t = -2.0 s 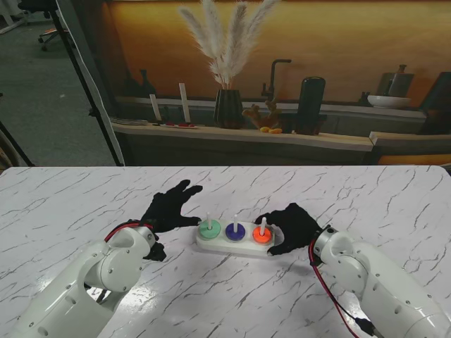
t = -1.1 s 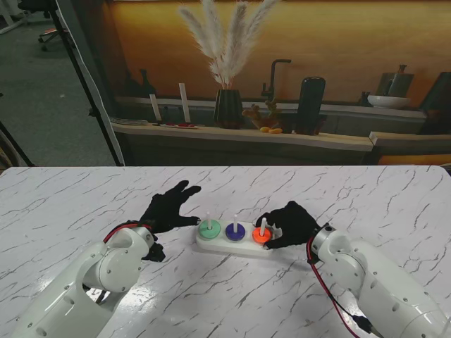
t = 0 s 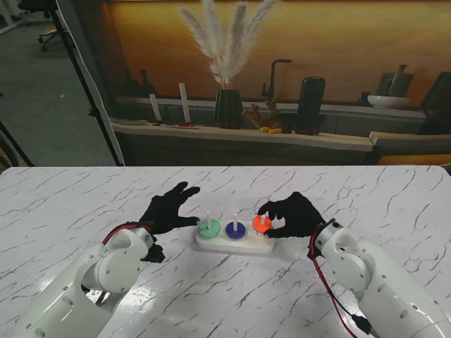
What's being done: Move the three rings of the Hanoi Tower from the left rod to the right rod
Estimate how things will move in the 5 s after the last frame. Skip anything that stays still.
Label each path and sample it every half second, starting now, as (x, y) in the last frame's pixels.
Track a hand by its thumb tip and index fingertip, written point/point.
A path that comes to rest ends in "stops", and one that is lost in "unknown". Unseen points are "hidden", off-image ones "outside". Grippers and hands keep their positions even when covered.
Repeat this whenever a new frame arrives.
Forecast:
orange ring: (261, 224) (260, 217) (259, 211) (248, 204) (238, 206) (235, 208) (234, 208) (233, 209) (235, 212) (236, 214) (235, 218)
left robot hand: (199, 221)/(199, 189) (198, 221)/(199, 190) (198, 221)/(198, 190) (191, 220)/(191, 187) (184, 216)/(184, 184) stops
right robot hand: (266, 234)/(259, 213) (265, 228)/(257, 207) (264, 221)/(256, 200) (253, 214)/(245, 194) (243, 215)/(235, 195) (240, 217)/(232, 198) (240, 218)/(231, 198) (239, 219)/(229, 199) (241, 221)/(231, 201) (242, 223)/(232, 203) (245, 228)/(234, 206)

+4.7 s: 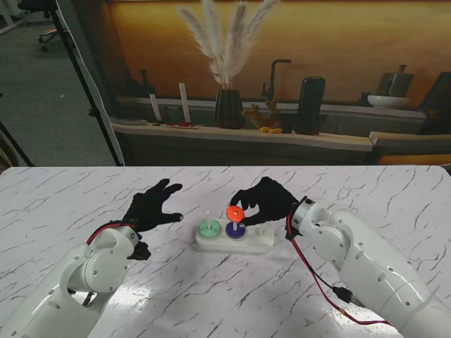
orange ring: (235, 214) (235, 221) (235, 226) stops
left robot hand: (181, 218)/(181, 186) (182, 218)/(182, 186) (185, 220)/(186, 188) (195, 233)/(199, 202) (205, 244)/(209, 212) (208, 245)/(212, 213) (209, 244)/(213, 213) (209, 244)/(214, 214) (209, 246)/(213, 216) (209, 245)/(212, 216) (209, 242)/(211, 217)
right robot hand: (242, 223)/(232, 204) (247, 231)/(235, 208) (257, 230)/(246, 203) (275, 217)/(269, 188) (286, 212)/(283, 183) (288, 212)/(286, 183) (290, 212)/(288, 184) stops

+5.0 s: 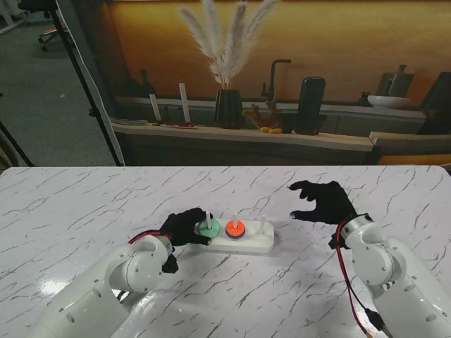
mint green ring: (209, 228) (208, 227) (207, 223) (205, 216) (205, 209) (212, 204) (231, 201) (245, 201) (254, 205) (259, 207) (260, 209)
left robot hand: (209, 242)/(211, 217) (208, 240)/(210, 216) (207, 235)/(209, 211) (205, 229)/(208, 205) (205, 222)/(208, 198) (211, 217)/(215, 192) (229, 215)/(235, 190) (243, 215)/(248, 190) (252, 217)/(258, 193) (256, 220)/(262, 196) (258, 223)/(264, 198)
right robot hand: (291, 215)/(290, 187) (292, 217)/(290, 189) (291, 219)/(289, 191) (291, 220)/(289, 193) (290, 222)/(288, 195) (291, 223)/(289, 196) (295, 226)/(293, 200) (298, 227)/(297, 202) (301, 228)/(300, 204) (303, 227)/(302, 202) (305, 223)/(305, 198)

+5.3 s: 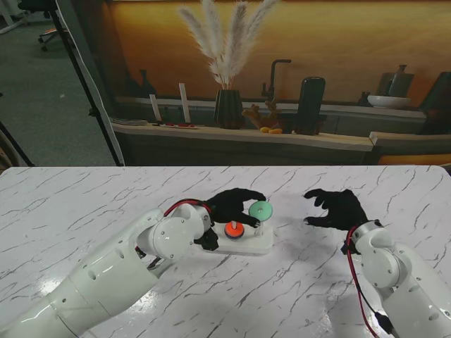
mint green ring: (261, 211) (262, 215) (263, 215) (263, 216) (262, 217) (261, 219) (262, 221) (260, 232) stops
left robot hand: (258, 224)/(265, 199) (260, 228)/(266, 204) (261, 228)/(267, 204) (260, 229)/(267, 205) (260, 229)/(266, 206) (258, 232)/(266, 208) (258, 232)/(268, 204) (251, 228)/(263, 197) (233, 221)/(241, 189) (227, 234)/(235, 204) (224, 241)/(234, 211)
right robot hand: (305, 221)/(305, 196) (307, 219)/(306, 194) (307, 220)/(307, 195) (308, 220)/(308, 195) (309, 220)/(308, 195) (310, 220)/(309, 195) (310, 220)/(309, 196) (311, 218)/(310, 194) (313, 211)/(313, 185) (312, 208)/(311, 181) (312, 207)/(311, 179)

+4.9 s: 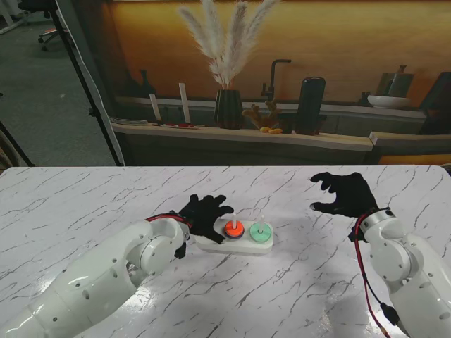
left robot hand: (223, 241)/(233, 211) (227, 242)/(238, 212) (230, 242)/(240, 213) (229, 240)/(239, 215) (230, 238)/(238, 215) (232, 237)/(239, 214) (233, 238)/(241, 215) (233, 240)/(242, 216) (233, 240)/(243, 216) (233, 239)/(241, 217) (234, 234)/(241, 212)
right robot hand: (311, 206)/(311, 179) (313, 208)/(312, 181) (314, 209)/(313, 182) (314, 210)/(313, 184) (313, 212)/(312, 185) stops

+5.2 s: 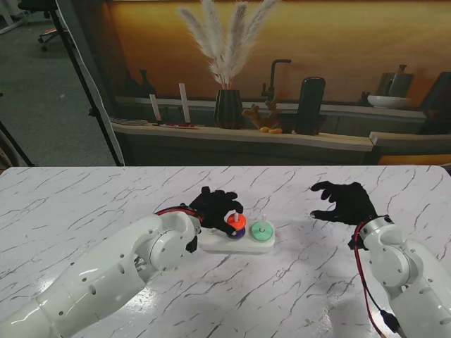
orange ring: (236, 222) (237, 215) (230, 211) (220, 208) (214, 209) (209, 209) (208, 209) (207, 211) (207, 216) (208, 223) (209, 228)
left robot hand: (235, 232)/(241, 211) (235, 226)/(242, 204) (228, 222)/(234, 200) (218, 219)/(224, 197) (212, 220)/(217, 199) (208, 220)/(212, 199) (206, 221)/(211, 199) (205, 222)/(210, 201) (206, 227)/(210, 206) (204, 231)/(209, 207) (202, 234)/(207, 208)

